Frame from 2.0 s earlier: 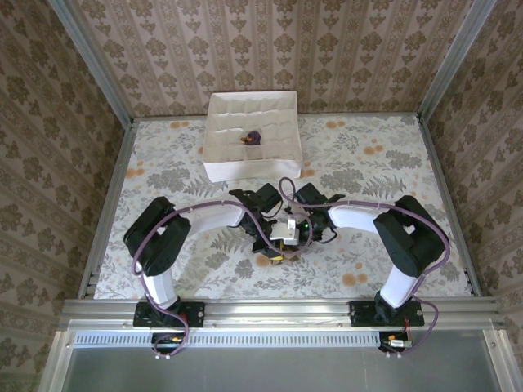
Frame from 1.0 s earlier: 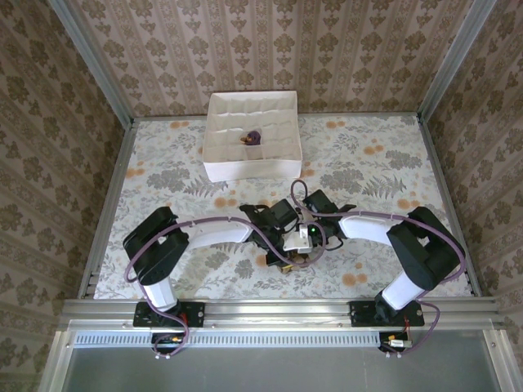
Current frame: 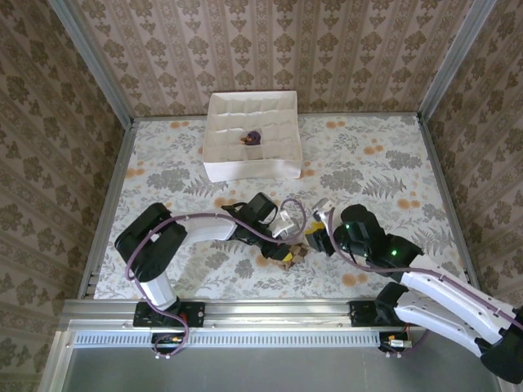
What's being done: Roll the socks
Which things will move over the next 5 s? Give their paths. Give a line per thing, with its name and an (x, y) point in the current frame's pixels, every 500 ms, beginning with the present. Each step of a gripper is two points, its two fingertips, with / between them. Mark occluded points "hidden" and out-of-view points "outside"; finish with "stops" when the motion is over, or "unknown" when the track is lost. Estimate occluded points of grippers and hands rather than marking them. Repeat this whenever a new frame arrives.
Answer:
brown argyle socks: (293, 255) (293, 246) (293, 238) (293, 236) (292, 237) (292, 238) (294, 244) (295, 249) (292, 252) stops
robot's left gripper: (287, 256)/(288, 256) (284, 248)/(285, 249) (286, 240)/(286, 241) (289, 241)/(289, 242) (288, 243)/(288, 244) (285, 246)/(285, 247) (295, 244)/(295, 245) (288, 247)/(288, 248) (284, 249)/(284, 250) (284, 250)/(284, 252) (280, 248)/(280, 249)
robot's right gripper: (306, 232)/(312, 226) (324, 222)/(333, 214) (338, 222)/(345, 221) (290, 222)/(290, 222) (290, 225)/(290, 225) (289, 224)/(289, 224) (299, 218)/(306, 218) (324, 217)/(336, 216) (313, 243)/(321, 245) (311, 249)/(313, 249) (305, 246)/(312, 247)

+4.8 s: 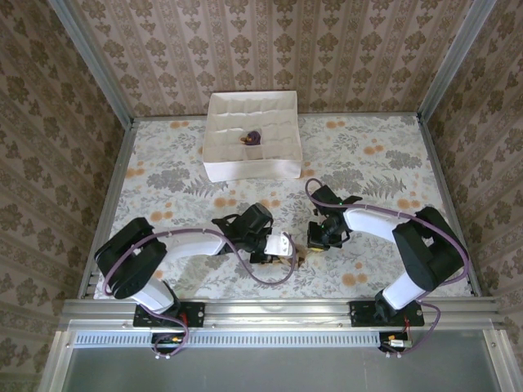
brown argyle socks: (289, 254) (289, 250) (288, 247) (288, 247) (286, 247) (288, 246) (294, 243) (295, 239) (294, 238) (290, 236) (285, 235)
robot's left gripper: (281, 253)/(280, 254) (279, 245)/(279, 246) (279, 245)/(279, 246) (279, 245)/(279, 246) (274, 251)/(274, 252) (282, 252)/(282, 253) (288, 245)/(288, 246) (288, 239)/(289, 239) (288, 237)/(288, 237) stops
robot's right gripper: (310, 248)/(311, 248) (299, 248)/(305, 249) (308, 239)/(316, 241) (301, 246)/(306, 247) (294, 241)/(294, 241) (292, 240)/(292, 240) (302, 227)/(309, 228) (317, 209)/(326, 205) (301, 246)/(307, 233) (295, 250)/(297, 233) (291, 244)/(292, 226)

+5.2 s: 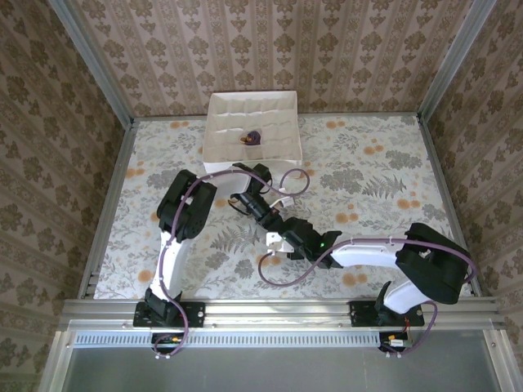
brown argyle socks: (284, 234) (279, 227) (272, 229) (271, 217) (271, 206) (270, 201) (267, 195) (257, 176) (242, 148) (238, 139) (237, 140)
robot's left gripper: (283, 237)/(284, 237) (279, 234)/(279, 234) (264, 222)/(271, 231) (236, 178)/(252, 197) (256, 195)/(263, 220) (270, 192)/(272, 216) (270, 209)/(270, 212) (254, 170)/(256, 172) (226, 140)/(228, 142) (227, 145)/(229, 147) (227, 148)/(229, 150)
robot's right gripper: (291, 243)/(291, 225) (287, 236)/(287, 231) (280, 235)/(280, 231) (292, 230)/(294, 226) (279, 203)/(281, 200) (277, 213)/(278, 210) (275, 213)/(277, 208) (272, 177)/(281, 166) (286, 136)/(300, 132) (291, 151)/(302, 150) (294, 152)/(299, 152)

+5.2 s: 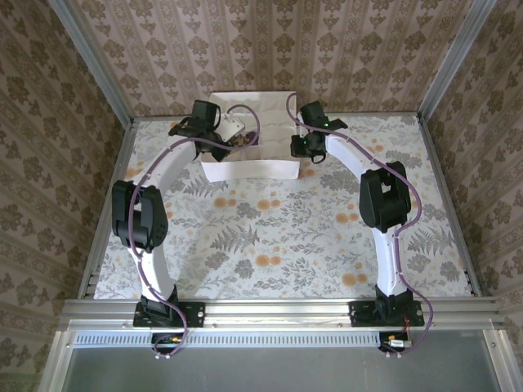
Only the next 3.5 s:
brown argyle socks: (237, 140) (233, 152) (233, 154) (234, 158) stops
robot's left gripper: (227, 145)/(229, 147) (224, 155)/(226, 157) (227, 156)/(229, 158) (222, 150)/(234, 162) (213, 135)/(227, 148) (175, 150)/(195, 160) (158, 184)/(187, 189) (165, 185)/(193, 191)
robot's right gripper: (294, 152)/(299, 152) (295, 153)/(299, 153) (295, 153)/(299, 154) (293, 153)/(300, 153) (291, 149)/(300, 149) (311, 144)/(328, 143) (347, 187)/(377, 186) (351, 182)/(380, 182)

